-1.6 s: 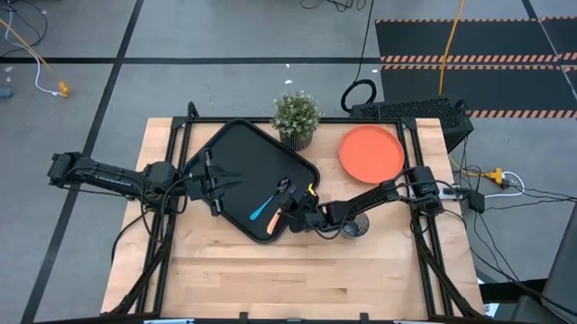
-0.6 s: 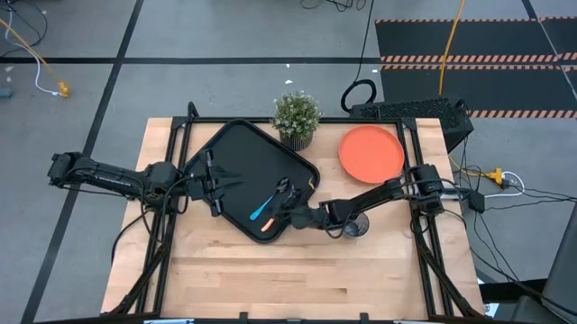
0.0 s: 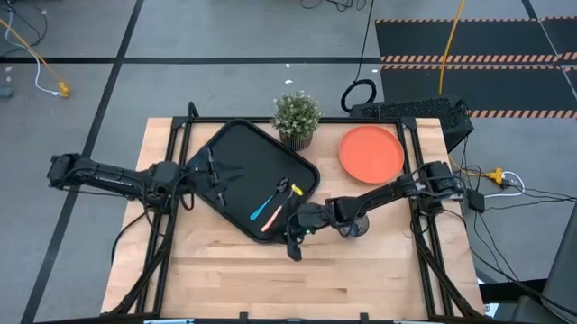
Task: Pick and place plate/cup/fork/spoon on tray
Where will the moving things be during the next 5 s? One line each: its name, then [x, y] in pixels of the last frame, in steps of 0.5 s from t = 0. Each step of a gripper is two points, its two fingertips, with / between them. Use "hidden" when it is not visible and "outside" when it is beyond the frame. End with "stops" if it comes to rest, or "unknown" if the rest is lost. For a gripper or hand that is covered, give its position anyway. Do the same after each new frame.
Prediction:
robot's right gripper: [266, 238]/[266, 233] [290, 213]/[290, 208] [287, 199]/[286, 194] [280, 195]/[279, 190] [283, 206]/[281, 201] [283, 205]/[281, 201] [284, 204]/[282, 200] [284, 204]/[283, 200] [286, 202]/[286, 200] stops

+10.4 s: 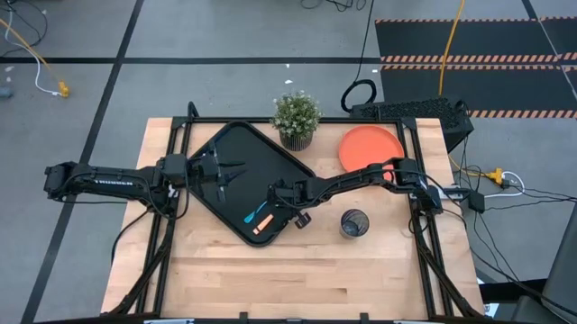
robot's right gripper: [281, 207]/[279, 204] [282, 206]/[280, 203] [321, 174]/[322, 170] [359, 169]/[361, 165] [360, 174]/[362, 170] [357, 177]/[358, 174] [358, 177]/[360, 174] [362, 173]/[362, 173] [356, 165]/[356, 165] [355, 176]/[359, 169] [359, 175]/[365, 167]

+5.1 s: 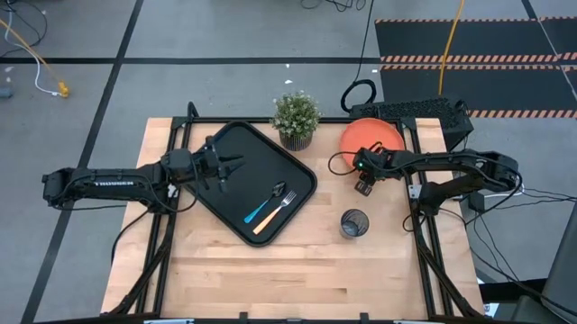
orange plate: [372, 148] [370, 140] [355, 133] [324, 135] [298, 146] [276, 163] [261, 170] [252, 169] [242, 173] [239, 176] [239, 176]
robot's right gripper: [361, 173]/[365, 168] [362, 167]/[362, 167] [350, 159]/[350, 159] [333, 161]/[333, 161] [300, 181]/[300, 181] [288, 193]/[288, 193] [275, 195]/[275, 195] [271, 191]/[271, 190] [266, 189]/[266, 189] stops

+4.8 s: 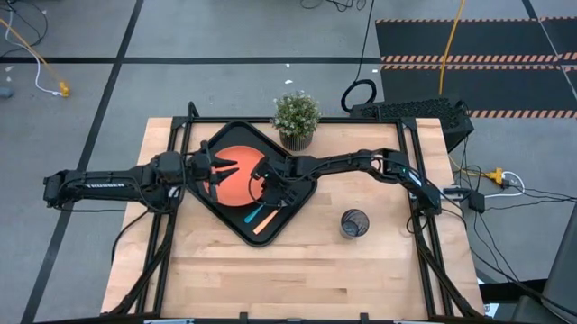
robot's right gripper: [262, 190]/[262, 190] [263, 191]/[263, 190] [265, 193]/[262, 190] [267, 194]/[263, 190] [272, 199]/[269, 194] [278, 209]/[277, 202] [292, 218]/[291, 211] [298, 218]/[299, 212] [337, 214]/[339, 208] [354, 214]/[356, 208] [356, 215]/[360, 203]

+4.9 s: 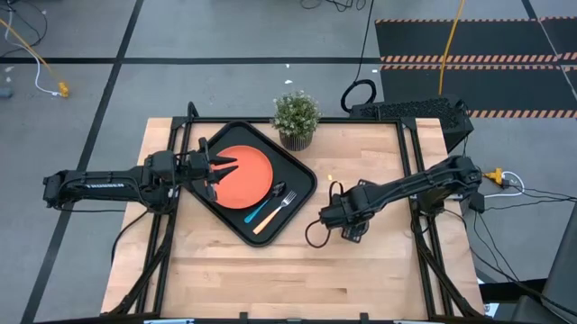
translucent grey cup: [354, 224] [354, 224] [343, 216] [300, 184] [284, 167] [312, 169] [341, 171] [368, 171] [370, 173] stops
robot's left gripper: [237, 160]/[238, 166] [237, 160]/[238, 166] [237, 160]/[238, 166] [236, 159]/[238, 165] [236, 159]/[238, 165] [237, 159]/[238, 165] [244, 175]/[245, 181] [239, 203]/[237, 209] [222, 219]/[218, 225] [223, 213]/[217, 223] [224, 219]/[219, 228]
robot's right gripper: [356, 215]/[360, 205] [355, 213]/[360, 200] [353, 212]/[353, 212] [315, 178]/[315, 178] [284, 138]/[284, 138] [324, 156]/[324, 156] [343, 159]/[343, 159] [373, 160]/[373, 160] [380, 164]/[380, 164] stops

